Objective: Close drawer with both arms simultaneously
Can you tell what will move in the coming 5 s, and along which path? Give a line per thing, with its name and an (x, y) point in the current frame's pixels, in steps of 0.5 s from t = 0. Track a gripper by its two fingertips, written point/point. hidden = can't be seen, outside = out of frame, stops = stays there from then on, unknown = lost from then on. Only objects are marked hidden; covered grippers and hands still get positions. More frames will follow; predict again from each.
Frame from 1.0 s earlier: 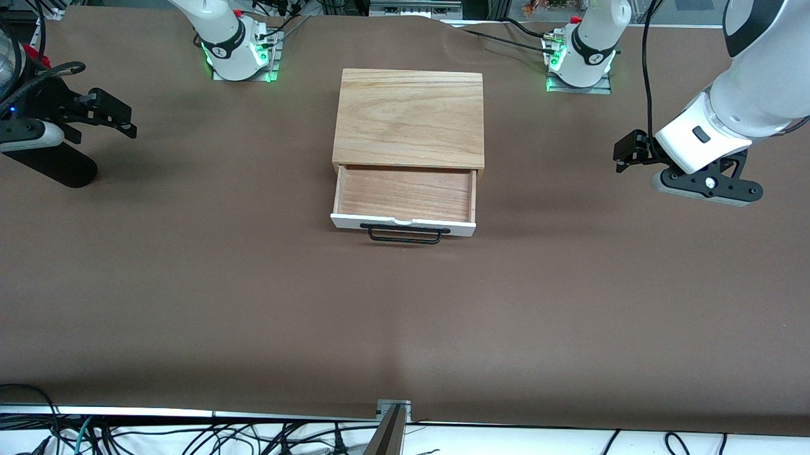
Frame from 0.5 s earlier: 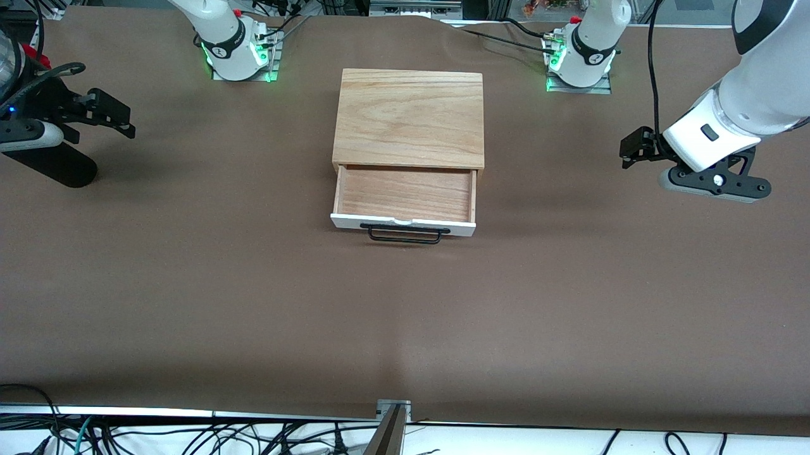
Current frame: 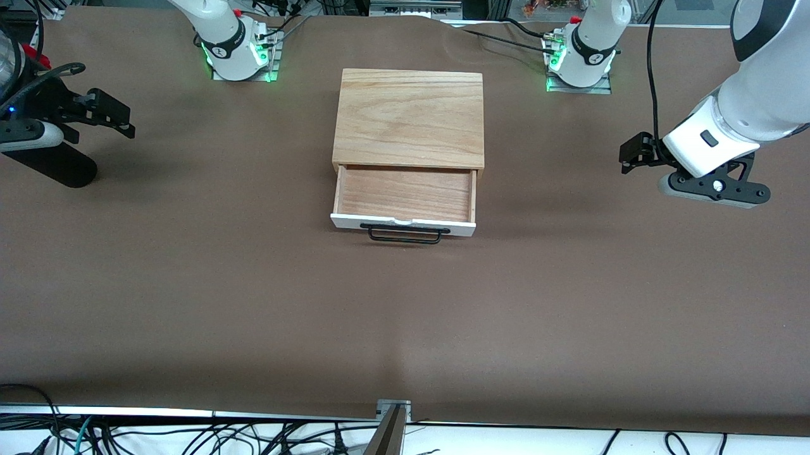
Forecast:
robot's left gripper: (624, 168)/(675, 177) (625, 170)/(676, 178) (624, 169)/(675, 178) (622, 169)/(673, 178) (621, 169)/(672, 178) (563, 182)/(605, 196) (466, 227)/(502, 242) (411, 234)/(443, 249) (410, 230)/(442, 244) (410, 224)/(441, 238) (409, 217)/(441, 230)
robot's right gripper: (80, 139)/(131, 134) (80, 138)/(131, 134) (81, 138)/(132, 133) (84, 136)/(134, 131) (90, 136)/(139, 131) (162, 178)/(201, 169) (279, 258)/(312, 249) (329, 262)/(359, 257) (345, 245)/(374, 241) (344, 229)/(373, 226) (342, 220)/(371, 217)

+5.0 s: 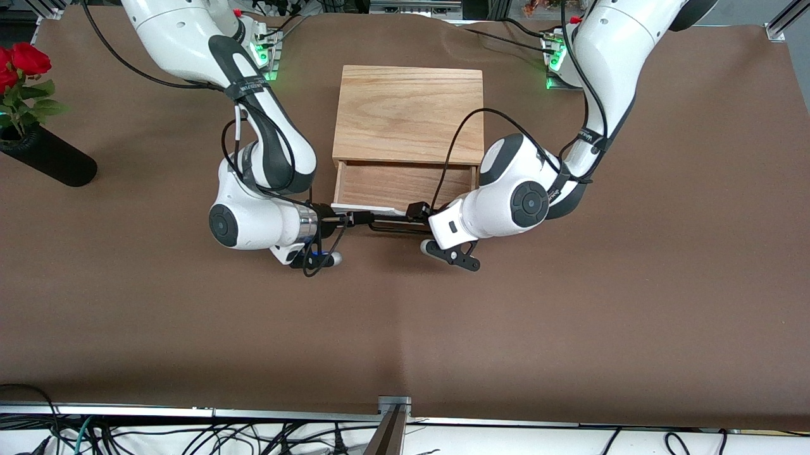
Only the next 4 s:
wooden drawer with white front and black handle: (405, 191) (405, 180) (406, 168) (407, 163) stops
robot's left gripper: (409, 218)/(441, 231) (410, 200)/(441, 212) (413, 177)/(442, 190) (414, 165)/(444, 178) (416, 173)/(446, 187) (458, 207)/(492, 222) (545, 223)/(590, 237) (630, 184)/(684, 189) (663, 166)/(715, 172)
robot's right gripper: (342, 221)/(371, 218) (345, 205)/(374, 201) (352, 185)/(382, 181) (357, 174)/(387, 169) (323, 195)/(353, 193) (248, 217)/(285, 214) (149, 194)/(196, 192) (67, 151)/(119, 149) (73, 150)/(125, 148)

